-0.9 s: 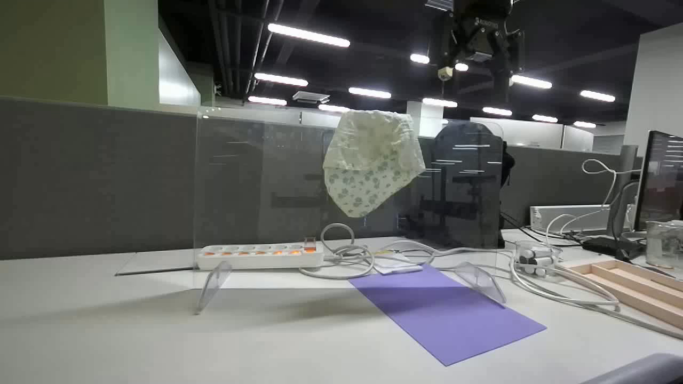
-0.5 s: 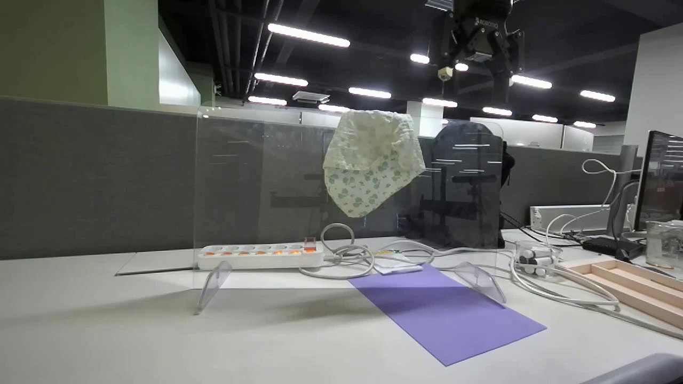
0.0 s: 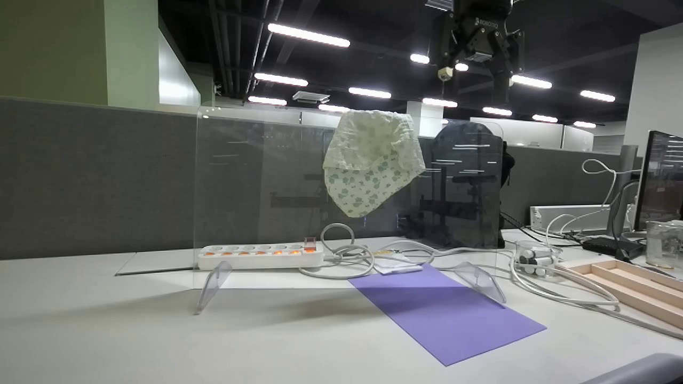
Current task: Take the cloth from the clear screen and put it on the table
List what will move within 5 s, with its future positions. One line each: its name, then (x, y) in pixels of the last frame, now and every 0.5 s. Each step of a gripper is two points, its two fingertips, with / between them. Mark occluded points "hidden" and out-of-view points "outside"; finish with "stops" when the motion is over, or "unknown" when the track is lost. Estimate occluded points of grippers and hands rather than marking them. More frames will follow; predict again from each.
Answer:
white floral cloth: (372, 161) (372, 161) (372, 161) (372, 161) (372, 161) (372, 161) (372, 161) (372, 161) (372, 161) (352, 161) (363, 194)
black two-finger gripper: (443, 93)/(502, 100) (443, 93)/(502, 100) (433, 98)/(487, 104) (422, 104)/(472, 107) (410, 114)/(456, 116) (394, 128)/(437, 132) (387, 134)/(419, 138) (393, 136)/(406, 139) (399, 137)/(404, 138) (372, 117)/(377, 119) (375, 125)/(380, 127)

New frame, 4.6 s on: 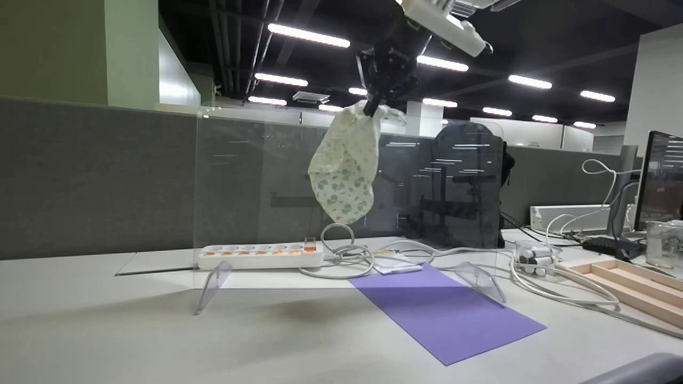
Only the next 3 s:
white floral cloth: (347, 161) (368, 202) (388, 243) (397, 269) (406, 290) (400, 300) (385, 319)
black two-finger gripper: (366, 113)/(370, 115) (378, 128)/(383, 130) (390, 143)/(395, 145) (402, 188)/(407, 189) (399, 221)/(405, 222) (379, 238)/(385, 239) (363, 238)/(386, 238)

